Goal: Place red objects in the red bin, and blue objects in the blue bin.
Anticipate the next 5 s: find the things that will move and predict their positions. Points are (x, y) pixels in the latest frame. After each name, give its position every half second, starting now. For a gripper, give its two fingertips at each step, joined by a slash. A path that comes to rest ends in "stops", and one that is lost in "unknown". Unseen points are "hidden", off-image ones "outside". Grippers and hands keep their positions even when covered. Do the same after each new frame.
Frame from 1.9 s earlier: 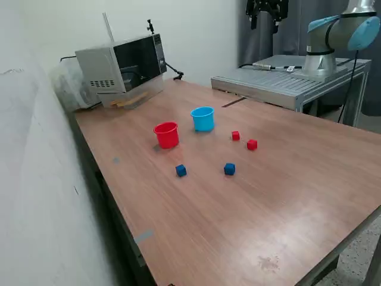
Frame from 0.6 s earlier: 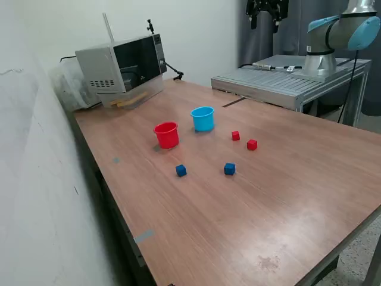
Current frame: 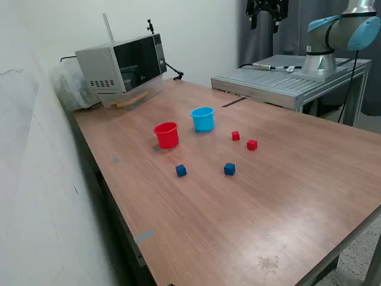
gripper: (254, 29)/(273, 33) (254, 29)/(273, 33) (254, 29)/(274, 33) (257, 30)/(278, 32) (254, 47)/(279, 45) (257, 86)/(284, 87) (246, 113)/(272, 116) (240, 129)/(263, 132) (240, 134)/(262, 138) (244, 136)/(266, 140) (251, 138)/(275, 142)

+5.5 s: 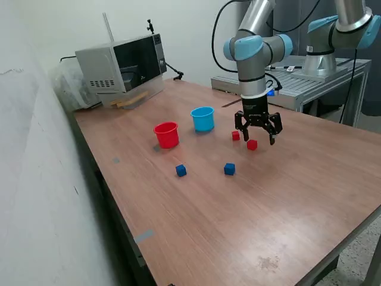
red cube: (252, 145) (250, 144) (249, 144) (248, 143) (223, 122) (197, 106) (172, 106) (163, 114) (157, 123) hidden hidden
gripper: (249, 140)/(273, 144) (242, 142)/(264, 146) (248, 148)/(248, 148) (245, 146)/(245, 146) (229, 131)/(229, 131) (189, 104)/(189, 104) (164, 105)/(164, 105) (155, 117)/(155, 117) (152, 123)/(152, 123) (147, 112)/(155, 120) (171, 102)/(181, 109)

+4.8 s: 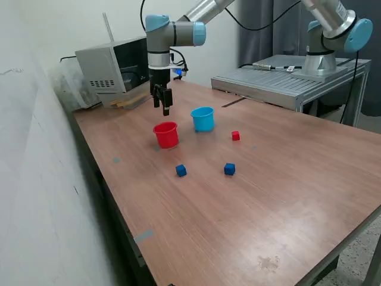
red cube: (236, 136) (236, 136) (236, 136) (236, 136) (236, 136) (236, 136) (236, 136) (236, 136) (236, 136) (234, 135) (221, 127)
gripper: (157, 107)/(166, 115) (192, 95)/(205, 101) (211, 94)/(233, 95) (226, 100)/(249, 95) (238, 108)/(262, 101) (237, 122)/(260, 114) (232, 128)/(254, 122) (228, 133)/(250, 127) (237, 136)/(237, 136) (235, 136)/(235, 136) (224, 128)/(224, 128)

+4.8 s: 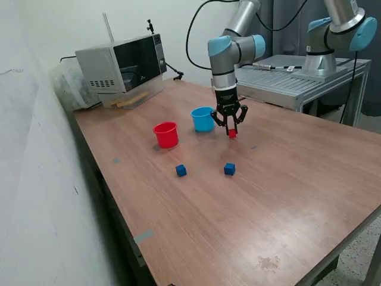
red cube: (232, 133) (205, 117) (173, 107) (160, 113) (157, 112) (161, 115) (164, 118) hidden hidden hidden hidden
gripper: (232, 133)/(232, 133) (206, 117)/(206, 117) (174, 107)/(174, 107) (160, 113)/(160, 113) (156, 112)/(156, 112) (163, 116)/(163, 116) (165, 118)/(165, 118) (159, 112)/(172, 120) (164, 115)/(179, 123) (195, 120)/(218, 126) (232, 129)/(263, 133)

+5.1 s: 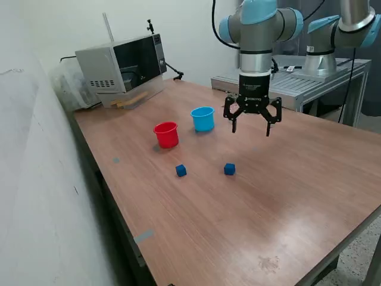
blue cube: (229, 169) (229, 169) (229, 169) (229, 169) (229, 169) (229, 169) (229, 169) (228, 168) (218, 147) (207, 122) (199, 106)
gripper: (237, 133)/(268, 135) (240, 149)/(272, 150) (230, 156)/(261, 158) (217, 154)/(245, 160) (217, 157)/(243, 163) (218, 160)/(244, 167) (232, 170)/(232, 170) (231, 170)/(231, 170) (223, 147)/(223, 147) (210, 120)/(210, 120) (200, 106)/(200, 106)

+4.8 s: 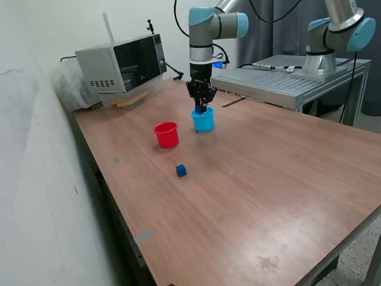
blue cube: (200, 109) (198, 101) (201, 101) (201, 113) hidden hidden hidden hidden hidden hidden hidden
gripper: (202, 111)/(202, 111) (200, 102)/(200, 102) (202, 102)/(202, 102) (198, 98)/(207, 102) (198, 98)/(214, 103) (201, 106)/(221, 111) (187, 120)/(207, 126) (177, 127)/(184, 138) (181, 147)/(189, 161) (186, 159)/(199, 174) (182, 162)/(197, 177)

